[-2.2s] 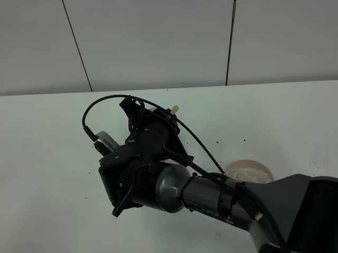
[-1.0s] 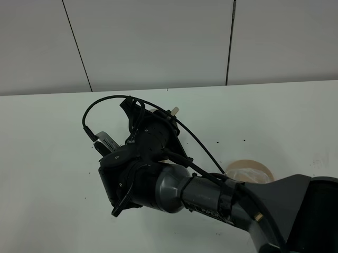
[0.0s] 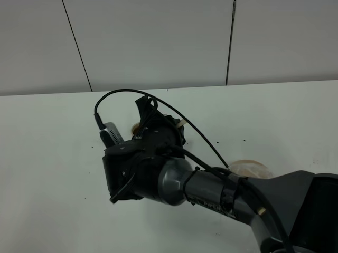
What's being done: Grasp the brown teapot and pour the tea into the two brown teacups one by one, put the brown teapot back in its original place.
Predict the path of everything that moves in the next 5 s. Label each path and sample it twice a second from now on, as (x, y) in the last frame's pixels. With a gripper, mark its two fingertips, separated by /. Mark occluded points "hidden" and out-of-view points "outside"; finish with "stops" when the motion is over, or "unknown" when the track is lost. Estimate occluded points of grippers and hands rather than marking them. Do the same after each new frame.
brown teapot: (159, 132) hidden (140, 146) (147, 143) (150, 146) (149, 150) (154, 148) (175, 161) (179, 163) (192, 161) (236, 167)
black robot gripper: (176, 121)/(181, 128) (164, 142)/(166, 133) (160, 155)/(166, 147) (165, 157)/(171, 150) (168, 160)/(175, 154) (166, 164)/(173, 158) (173, 163)/(179, 156) (194, 176)/(201, 170) (198, 178)/(205, 172) (212, 176)/(219, 170) (256, 184)/(262, 178)

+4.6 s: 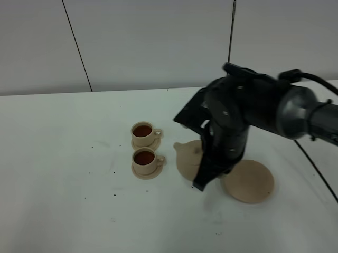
brown teapot: (197, 161) (241, 167) (252, 168) (251, 171) (251, 174) stops
black robot gripper: (217, 176)/(224, 170) (259, 185)/(266, 179) (266, 189)/(273, 183) (264, 192)/(271, 186) (263, 194)/(270, 189) (265, 196)/(275, 193) (276, 193)/(297, 196) (308, 182)/(333, 195) outside outside outside

